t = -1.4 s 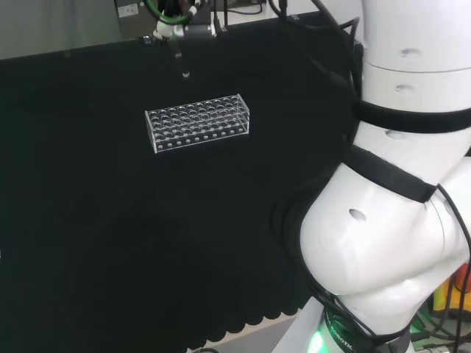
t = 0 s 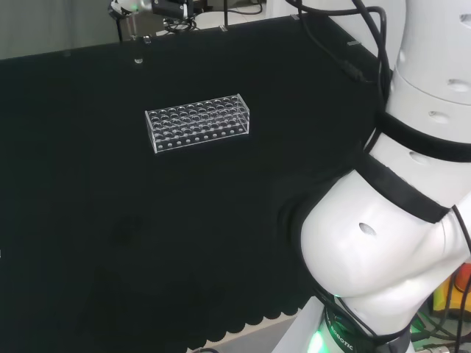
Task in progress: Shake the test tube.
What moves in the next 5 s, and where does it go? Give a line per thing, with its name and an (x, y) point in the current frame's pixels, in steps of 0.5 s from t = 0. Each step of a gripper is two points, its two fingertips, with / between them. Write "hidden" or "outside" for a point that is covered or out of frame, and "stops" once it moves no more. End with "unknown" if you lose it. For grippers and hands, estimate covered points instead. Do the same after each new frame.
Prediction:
clear test tube: (134, 37) (180, 36) (226, 34) (272, 32) (213, 36) (218, 34) (223, 33) (228, 31) (224, 32) (221, 33) (219, 34)
robot gripper: (125, 21)/(137, 20) (171, 20)/(183, 19) (217, 19)/(229, 18) (263, 18)/(275, 18) (205, 21)/(216, 20) (210, 20)/(221, 18) (215, 18)/(226, 17) (220, 17)/(231, 15) (216, 18)/(228, 16) (213, 19)/(224, 17) (210, 19)/(222, 18)

